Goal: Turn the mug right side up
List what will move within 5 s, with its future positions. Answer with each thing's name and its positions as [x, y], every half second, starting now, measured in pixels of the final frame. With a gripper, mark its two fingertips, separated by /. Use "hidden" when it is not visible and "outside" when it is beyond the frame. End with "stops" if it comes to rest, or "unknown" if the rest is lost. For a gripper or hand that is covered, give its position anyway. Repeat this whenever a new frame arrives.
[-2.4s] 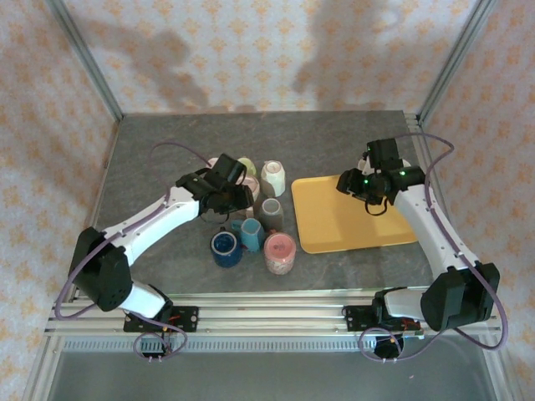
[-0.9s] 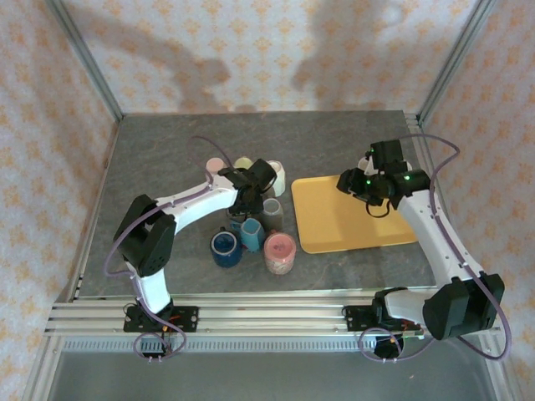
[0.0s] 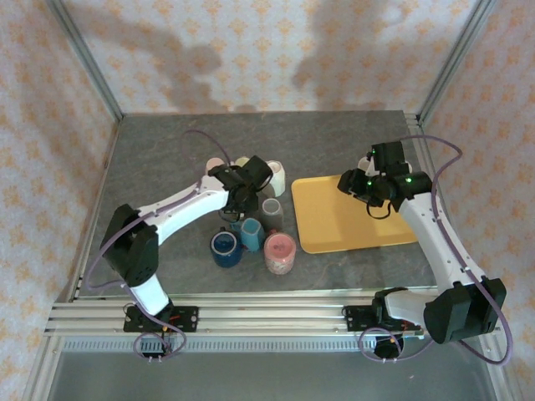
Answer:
iridescent pink mug: [248, 190] [242, 176] [243, 148] [250, 120] [252, 114] [252, 110] [252, 107] [251, 107] [252, 116] [258, 118] [280, 122]
robot's left gripper: [238, 204]/[243, 204] [232, 189]/[238, 188] [234, 160]/[239, 159] [246, 139]/[249, 137] [251, 133]/[254, 131] [253, 129]/[255, 126] [253, 128]/[255, 125] [252, 129]/[254, 125] [252, 142]/[259, 134] [250, 147]/[258, 139] [241, 158]/[253, 151]
robot's right gripper: [343, 185]/[357, 192] [333, 182]/[345, 189] [315, 164]/[323, 173] [289, 152]/[293, 161] [277, 140]/[279, 150] [268, 134]/[268, 143] [265, 125]/[264, 131] [264, 124]/[264, 128] [266, 132]/[267, 135] [273, 133]/[274, 136] [294, 133]/[296, 136]

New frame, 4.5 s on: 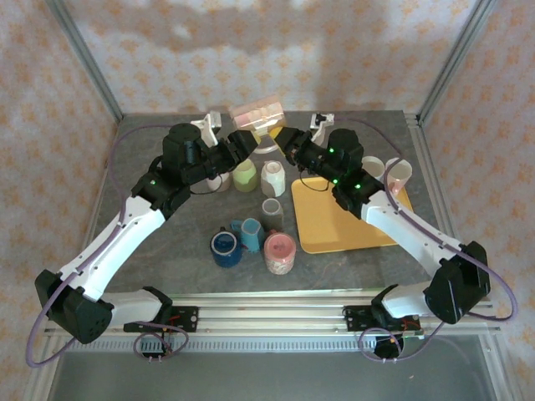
iridescent pink mug: [258, 118] [280, 122] [299, 137] [314, 147] [322, 158] [333, 174] [336, 177] [338, 177] stops
robot's left gripper: [250, 147]/[258, 139] [242, 157]/[253, 151] [237, 160]/[251, 158] [239, 169]/[253, 169] [238, 179]/[252, 180] [235, 186]/[250, 188] [234, 189]/[249, 192] [233, 187]/[249, 191] [232, 187]/[248, 190] [231, 186]/[247, 189] [210, 181]/[230, 181]
robot's right gripper: [272, 133]/[274, 136] [293, 133]/[295, 136] [310, 147]/[313, 149] [324, 154]/[328, 156] [330, 164]/[335, 165] [339, 180]/[344, 180] [343, 183]/[348, 183] [346, 184]/[350, 184] [344, 185]/[353, 184] [344, 182]/[360, 181] [344, 171]/[362, 171]

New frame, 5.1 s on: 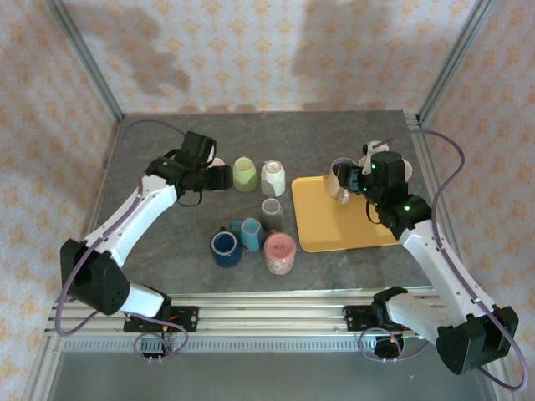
pale pink mug: [217, 175] [217, 175] [217, 175] [214, 178] [209, 182] [209, 187] [211, 189] stops
robot's left gripper: [205, 179]/[227, 178] [196, 160]/[221, 156] [204, 166]/[225, 164] [206, 168]/[222, 167] [198, 178]/[211, 168] [195, 186]/[201, 172] [196, 190]/[205, 169] [154, 153]/[184, 143] [176, 169]/[188, 189] [185, 170]/[187, 191] [196, 169]/[195, 183]
robot's right gripper: [345, 169]/[363, 170] [340, 170]/[357, 173] [337, 172]/[355, 175] [338, 172]/[355, 176] [337, 174]/[354, 178] [334, 175]/[351, 178] [334, 175]/[351, 179] [332, 178]/[349, 180] [324, 174]/[340, 176] [318, 179]/[334, 181] [315, 179]/[330, 181]

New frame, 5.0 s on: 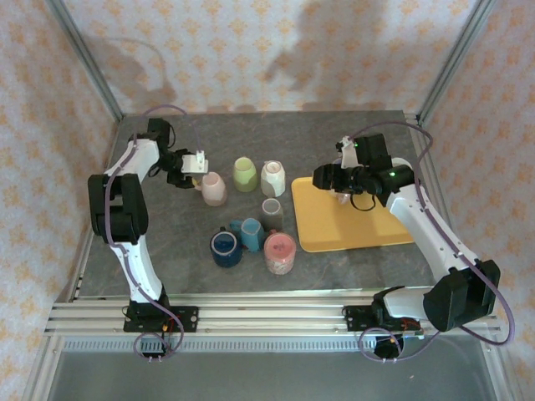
pale pink mug: [212, 189] [213, 189] [214, 190] [215, 191] [219, 176] [226, 152] [232, 128] [239, 113] [247, 104] [254, 96] [258, 92]
robot's left gripper: [196, 169]/[195, 183] [198, 179]/[197, 190] [204, 182]/[202, 190] [203, 187]/[202, 189] [197, 180]/[198, 182] [199, 169]/[201, 171] [213, 140]/[216, 141] [230, 124]/[232, 125] [243, 119]/[245, 119] [246, 113]/[248, 114] [251, 111]/[252, 112]
robot's right gripper: [315, 179]/[330, 181] [315, 178]/[330, 180] [315, 178]/[330, 180] [315, 178]/[330, 180] [315, 178]/[330, 180] [308, 177]/[320, 178] [286, 171]/[294, 172] [276, 152]/[279, 153] [269, 143]/[270, 143] [267, 133]/[267, 133] [267, 126]/[266, 125]

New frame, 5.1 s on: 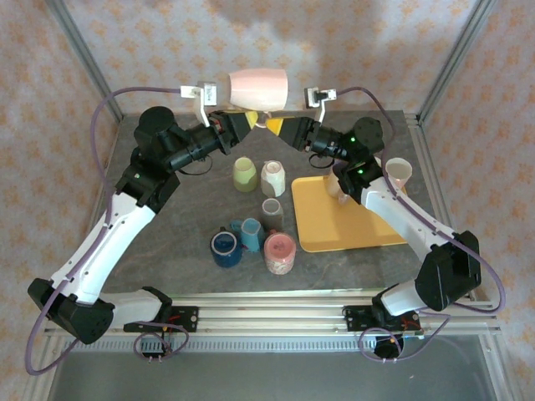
pale pink mug: [258, 92] [261, 90] [259, 89] [261, 99] [279, 122] [292, 141] [303, 157] [311, 170] stops
robot's left gripper: [252, 112]/[254, 112] [256, 112]/[258, 112] [255, 111]/[257, 111] [248, 117]/[262, 120] [228, 128]/[251, 137] [224, 149]/[253, 155] [220, 161]/[250, 167] [217, 169]/[248, 176] stops
robot's right gripper: [268, 124]/[267, 123] [267, 115]/[266, 115] [267, 114]/[267, 114] [273, 122]/[274, 121] [288, 141]/[289, 141] [308, 162]/[310, 161] [319, 177]/[321, 177] [316, 180]/[318, 179] stops

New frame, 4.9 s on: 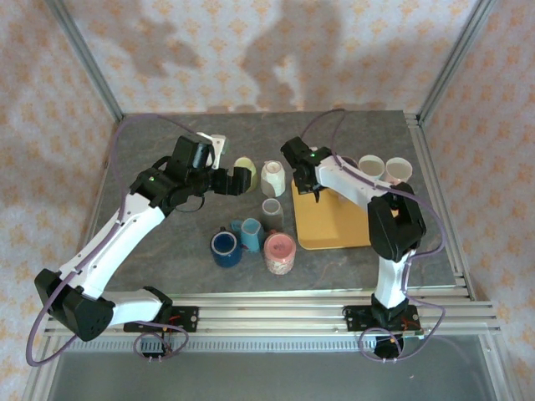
robot's left gripper: [216, 172]/[247, 176] [216, 172]/[246, 176] [217, 174]/[248, 179] [218, 175]/[248, 180] [214, 175]/[244, 180] [215, 183]/[241, 180] [228, 189]/[250, 191] [220, 195]/[233, 212] [225, 197]/[230, 217] [238, 209]/[234, 228] [240, 219]/[236, 230]
robot's right gripper: [314, 184]/[316, 184] [316, 181]/[318, 181] [318, 183]/[320, 183] [318, 184]/[325, 183] [316, 181]/[327, 180] [314, 176]/[330, 177] [317, 182]/[334, 185] [315, 184]/[332, 186] [315, 187]/[331, 190] stops

